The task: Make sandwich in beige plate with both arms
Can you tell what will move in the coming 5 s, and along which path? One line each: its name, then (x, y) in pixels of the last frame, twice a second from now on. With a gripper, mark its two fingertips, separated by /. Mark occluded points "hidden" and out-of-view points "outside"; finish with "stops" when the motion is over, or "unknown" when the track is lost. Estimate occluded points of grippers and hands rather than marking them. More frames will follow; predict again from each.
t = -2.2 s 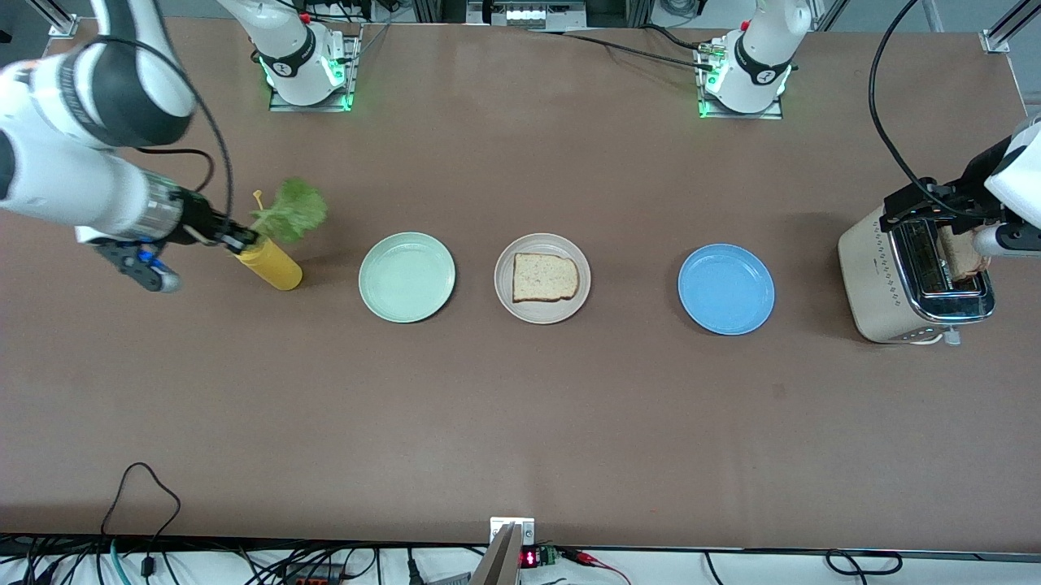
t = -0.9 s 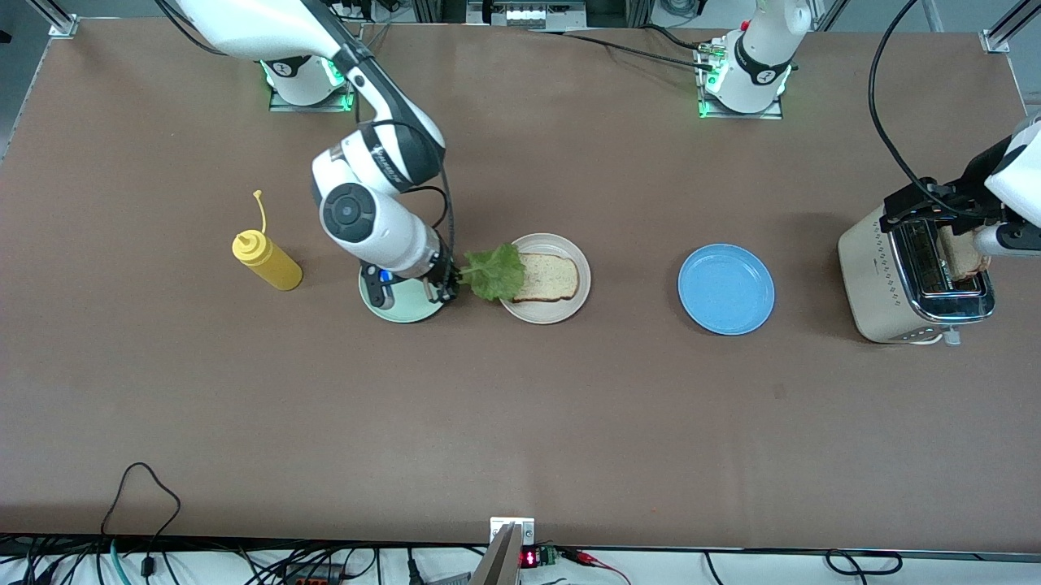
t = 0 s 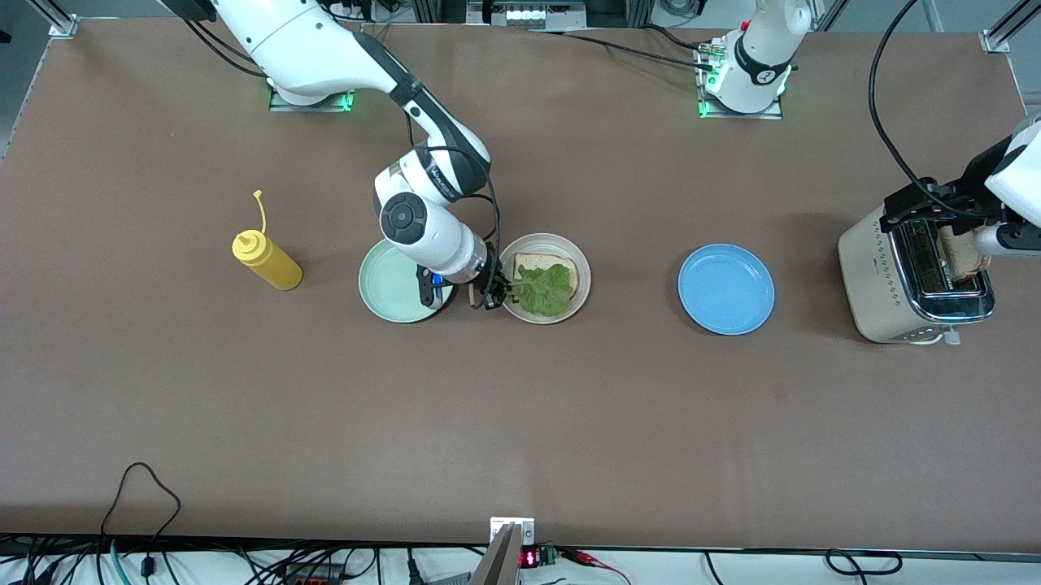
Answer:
robot's left gripper: (884, 226)/(950, 229) (884, 226)/(950, 229) (884, 226)/(950, 229) (880, 226)/(947, 230) (894, 237)/(957, 237) (973, 250)/(1027, 239) (975, 255)/(1022, 252) (966, 254)/(1010, 252) (953, 247)/(976, 246) (967, 246)/(972, 246) (1016, 236)/(1021, 237)
robot's right gripper: (506, 288)/(506, 290) (512, 282)/(515, 298) (503, 265)/(514, 306) (418, 252)/(443, 292) (252, 253)/(294, 275) (93, 236)/(152, 242) outside/(63, 192) (14, 183)/(78, 193) (46, 190)/(111, 195) stops

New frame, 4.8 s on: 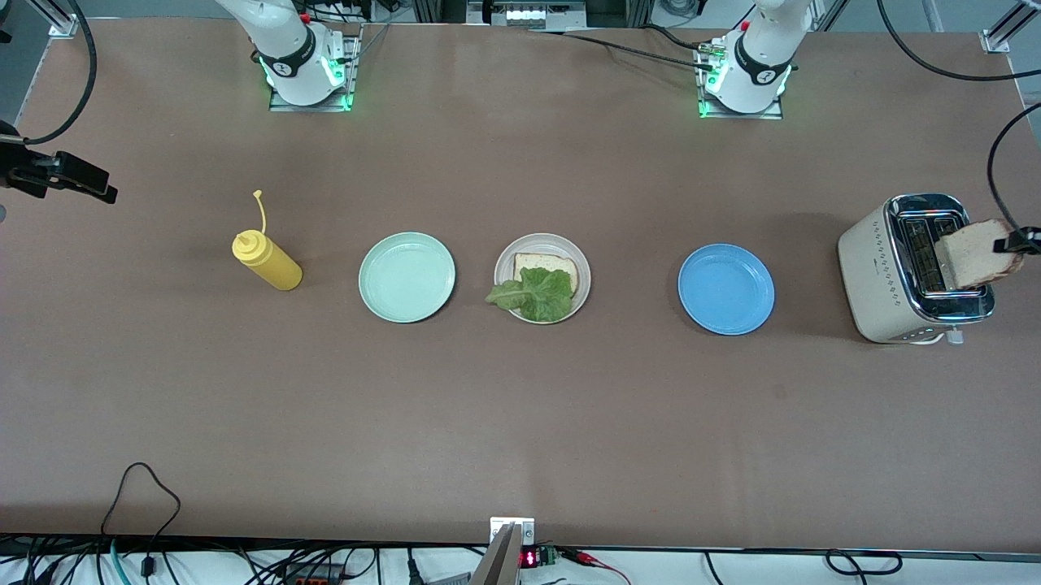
toast slice: (976, 255) (934, 242) (847, 231) (714, 234) (616, 246) (547, 247) (538, 267) (540, 276) (539, 277) (528, 273) (537, 275)
robot's left gripper: (998, 246)/(1003, 247) (1011, 223)/(1016, 225) (857, 214)/(862, 218) (740, 196)/(745, 199) (624, 236)/(628, 239) (556, 235)/(560, 236) (545, 258)/(548, 257) (554, 269)/(557, 269) (554, 267)/(557, 268) (541, 264)/(544, 265) (553, 268)/(556, 269)
robot's right gripper: (47, 192)/(111, 197) (47, 192)/(111, 197) (47, 193)/(112, 198) (47, 194)/(111, 199) (48, 200)/(112, 206) (64, 199)/(129, 202) (71, 199)/(136, 201) stops

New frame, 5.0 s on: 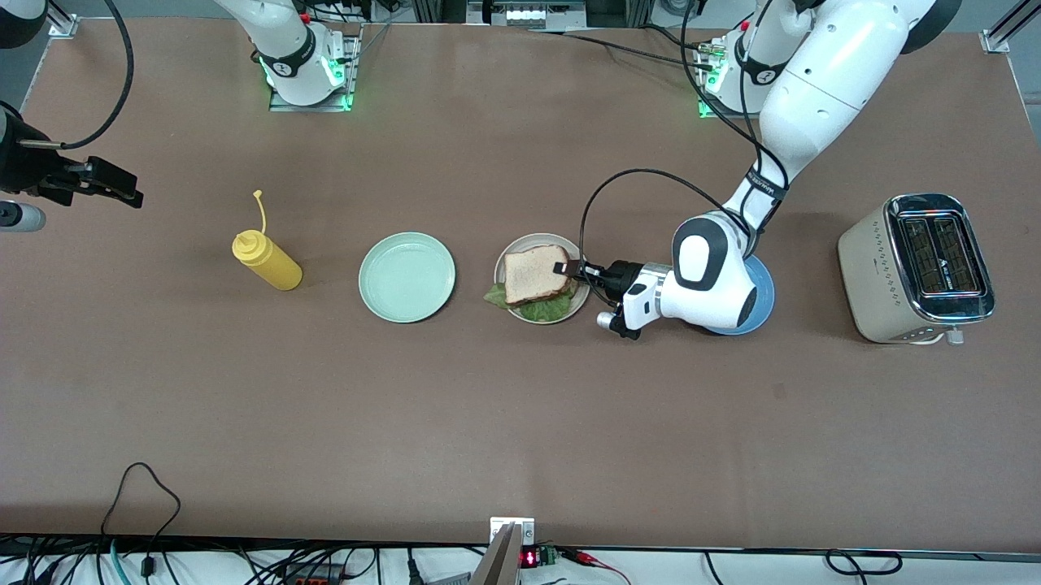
robot's left gripper: (553, 268)/(555, 269) (564, 275)/(566, 277) (565, 275)/(573, 281) (568, 276)/(586, 291) (583, 276)/(601, 293) (629, 264)/(656, 281) (725, 280)/(762, 294) (791, 290)/(845, 303) (872, 255)/(937, 257) (883, 229)/(947, 229) (878, 216)/(943, 217)
robot's right gripper: (72, 200)/(137, 202) (71, 200)/(135, 203) (58, 199)/(122, 204) (58, 199)/(122, 204) (57, 199)/(122, 204) (57, 199)/(121, 204) (59, 204)/(123, 208) stops

